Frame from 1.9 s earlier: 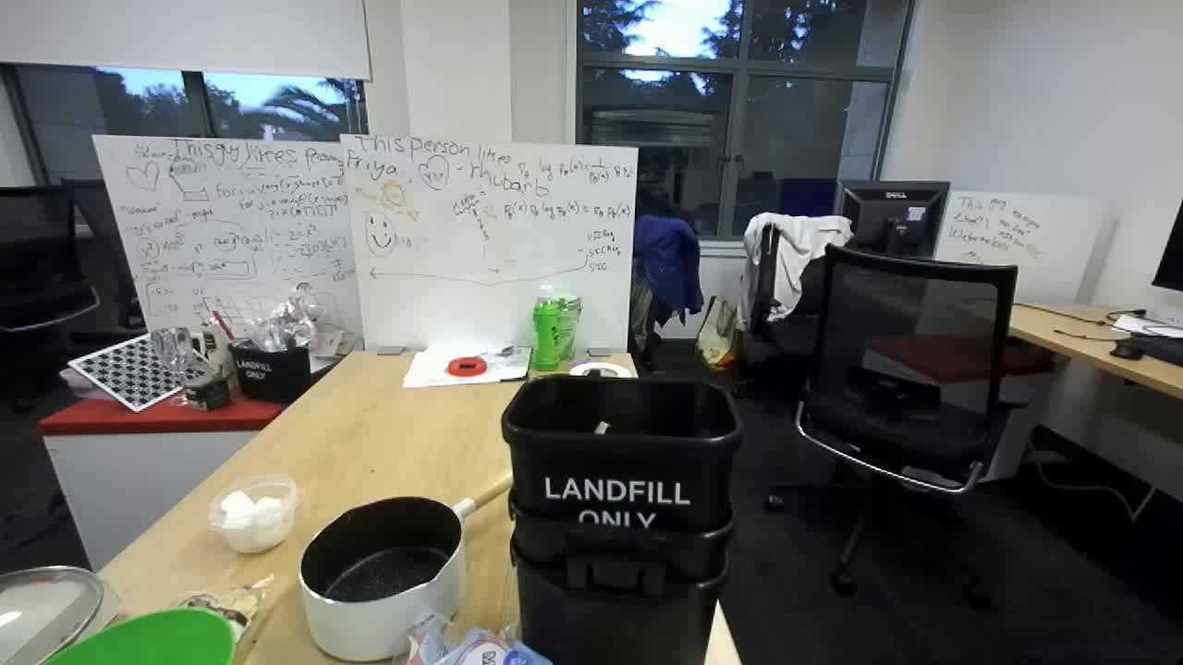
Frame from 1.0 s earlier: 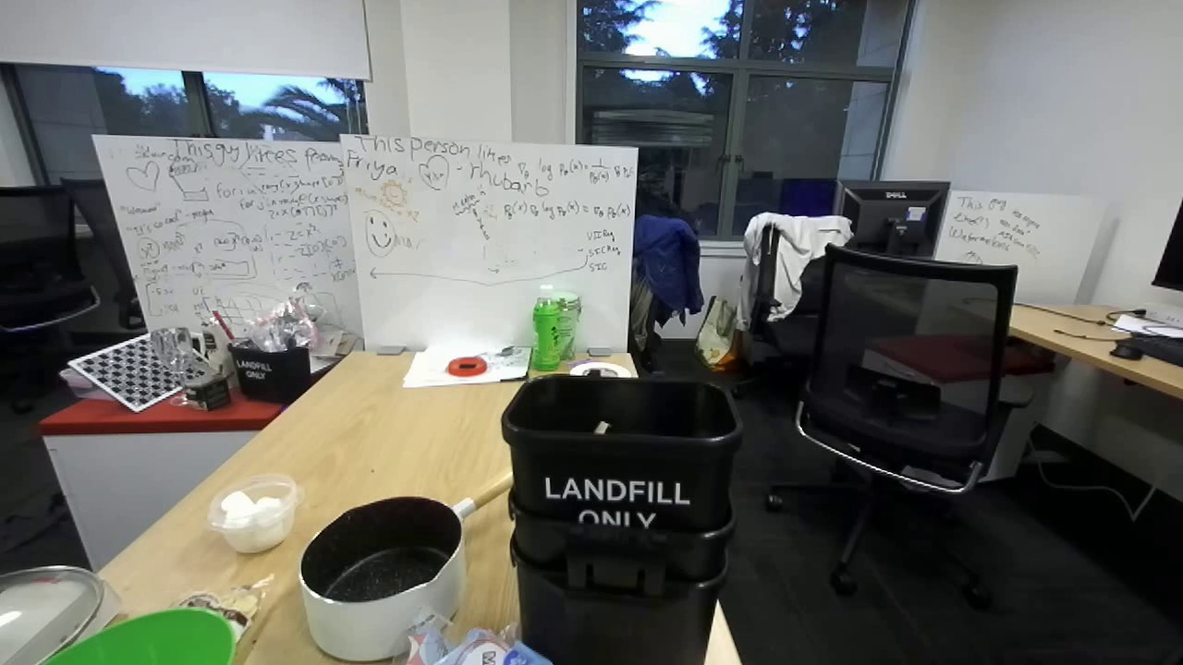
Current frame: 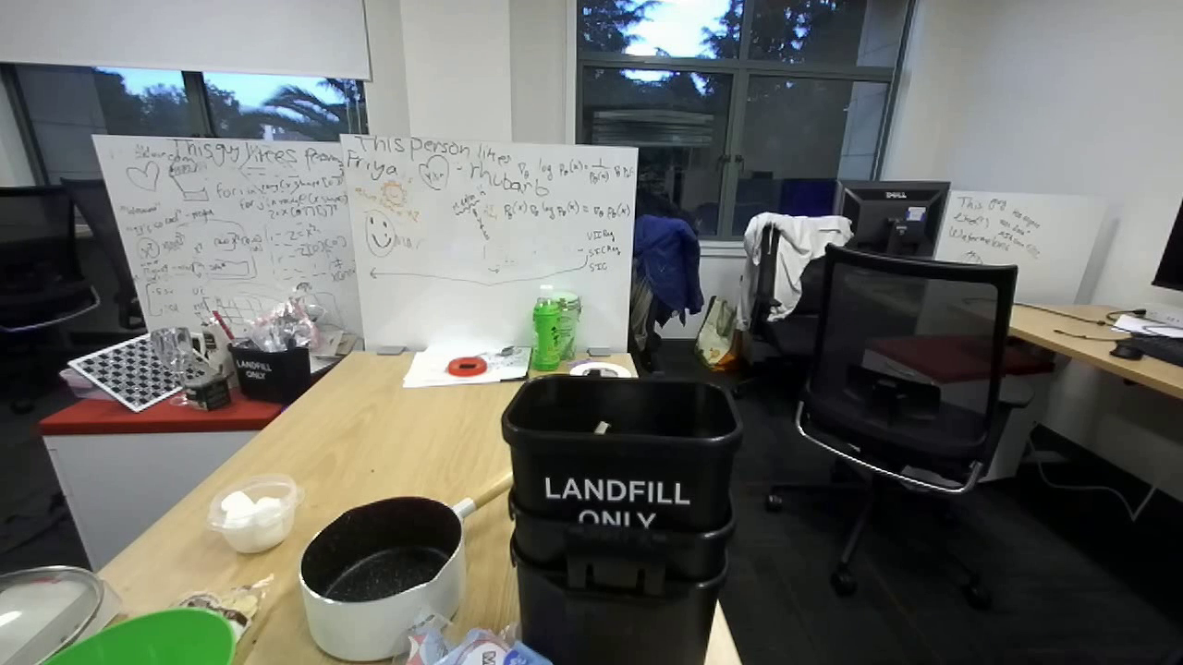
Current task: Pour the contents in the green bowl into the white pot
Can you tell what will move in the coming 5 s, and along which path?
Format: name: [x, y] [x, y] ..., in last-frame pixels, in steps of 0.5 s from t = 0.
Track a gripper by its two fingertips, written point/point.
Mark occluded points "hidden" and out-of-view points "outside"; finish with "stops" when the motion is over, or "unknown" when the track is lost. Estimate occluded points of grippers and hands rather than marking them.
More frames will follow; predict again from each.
gripper: outside outside outside outside outside outside outside outside outside/[6, 643] outside outside

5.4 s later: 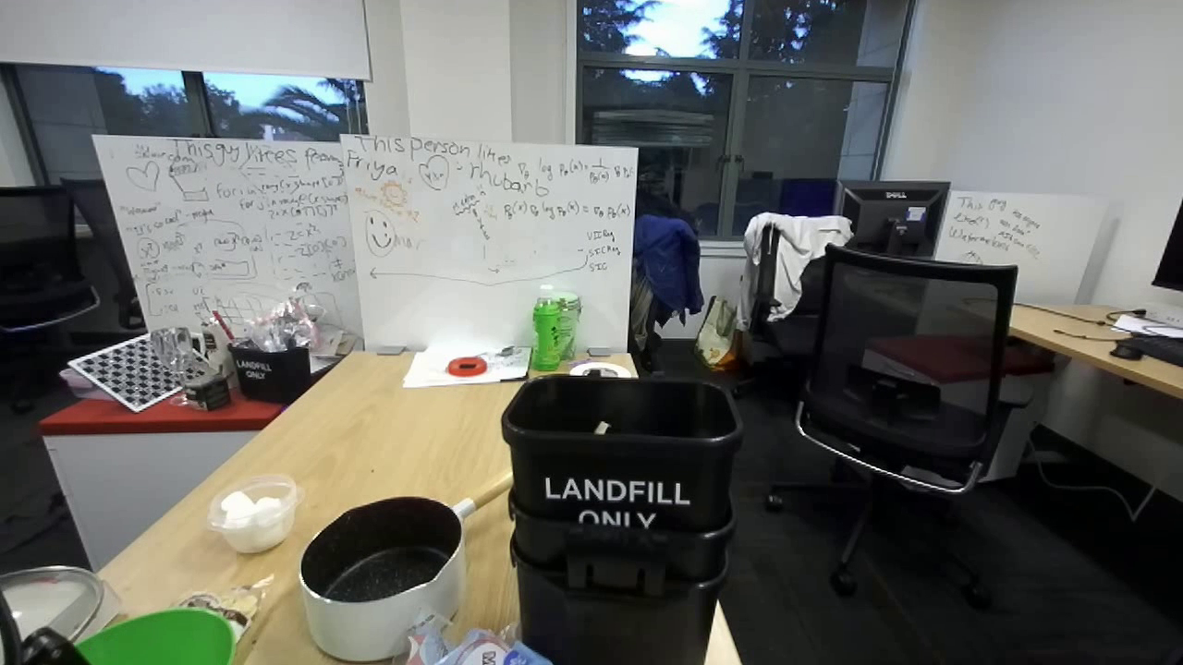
green bowl: [133, 661] [134, 661] [144, 659] [158, 658] [158, 658] [154, 649] [125, 624] [94, 589] [155, 536] [259, 500] [346, 486]
gripper: outside outside outside outside outside outside outside outside [65, 576]/[73, 571] [188, 529]/[193, 525] [284, 512]/[289, 509]

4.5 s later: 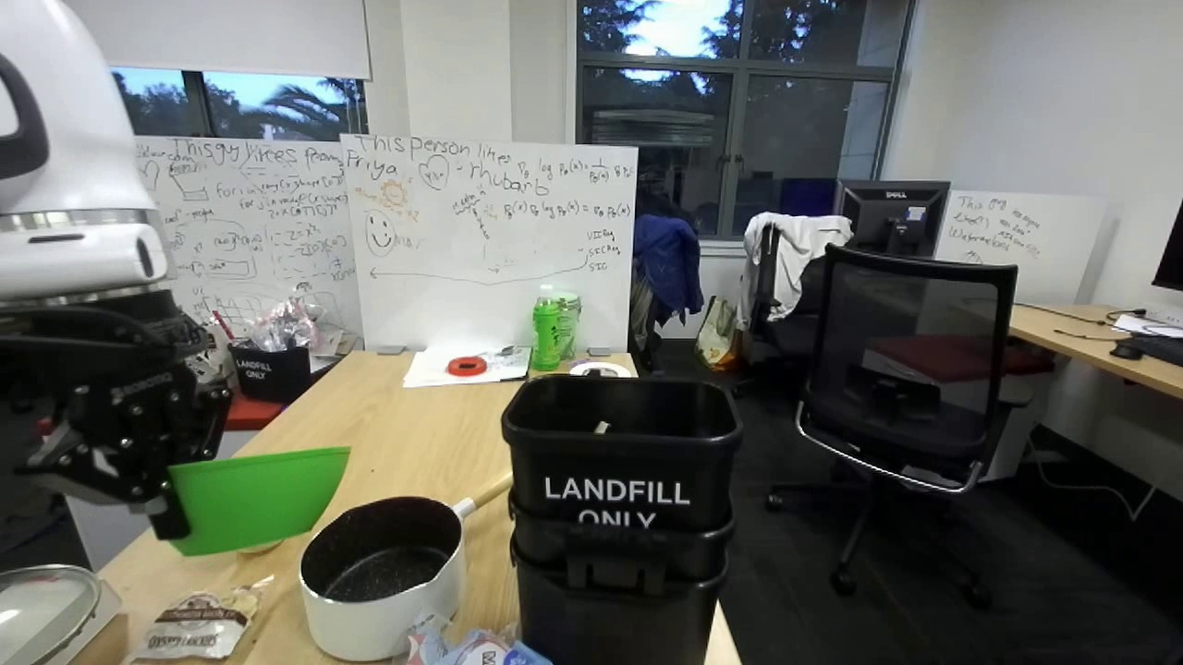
green bowl: [253, 501] [340, 487] [378, 484] [399, 486] [417, 485] [426, 481] [422, 484] [409, 492] [396, 493] [385, 493] [388, 485]
gripper: [182, 532]/[187, 528] [279, 511]/[284, 508] [326, 519]/[330, 516] [344, 516]/[348, 513] [371, 519]/[374, 516] [389, 516]/[392, 514] [384, 517]/[387, 515] [372, 526]/[375, 524] [342, 522]/[346, 519] [340, 531]/[344, 529] [346, 521]/[351, 519]

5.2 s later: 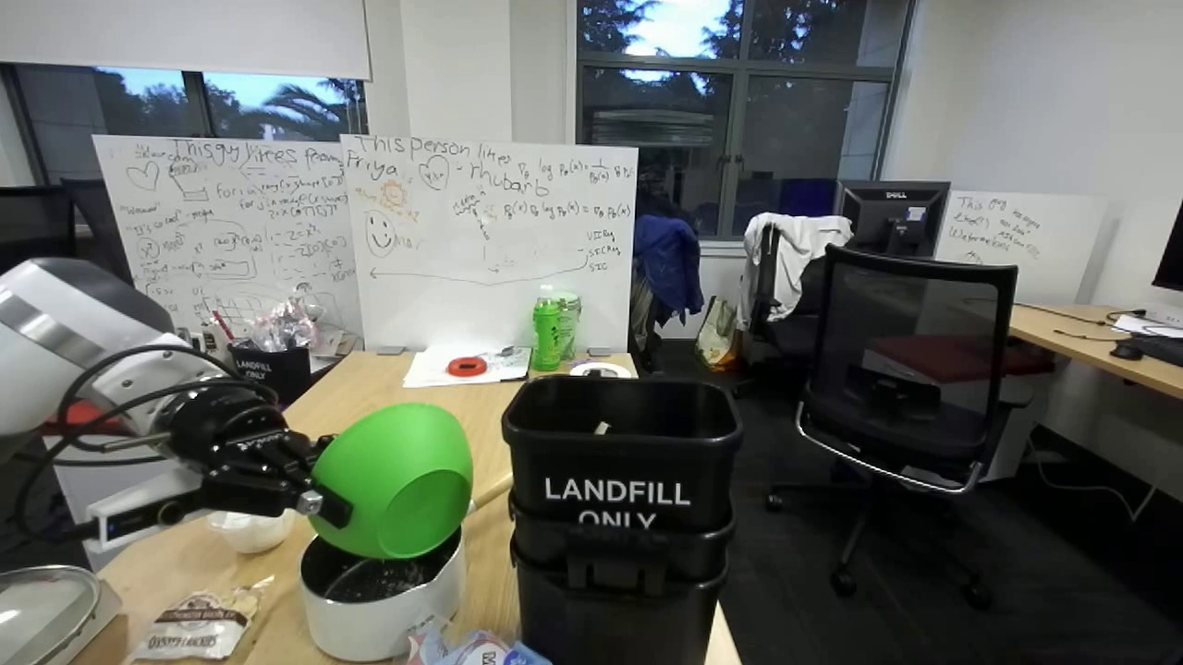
green bowl: [390, 480] [392, 472] [396, 454] [399, 437] [403, 420] [405, 409] [405, 413] [402, 433] [383, 469] [405, 448] [401, 445]
gripper: [350, 515]/[354, 513] [350, 505]/[354, 503] [353, 489]/[357, 487] [365, 462]/[369, 461] [371, 443]/[374, 442] [374, 430]/[377, 429] [374, 432]/[377, 431] [375, 450]/[378, 449] [336, 517]/[339, 515] [377, 486]/[379, 484] [363, 476]/[367, 474]

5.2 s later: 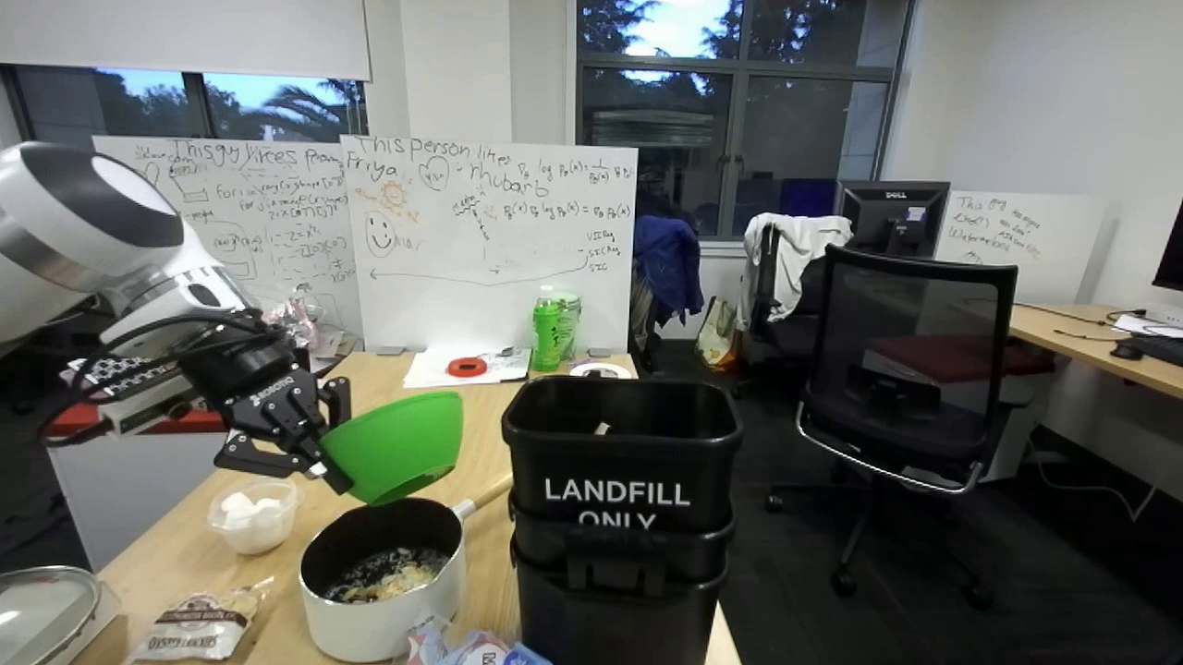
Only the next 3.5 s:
green bowl: [394, 447] [307, 502] [203, 558] [99, 613] [60, 661] [46, 663] hidden hidden
gripper: [349, 484]/[353, 481] [252, 542]/[257, 537] outside outside outside outside outside outside

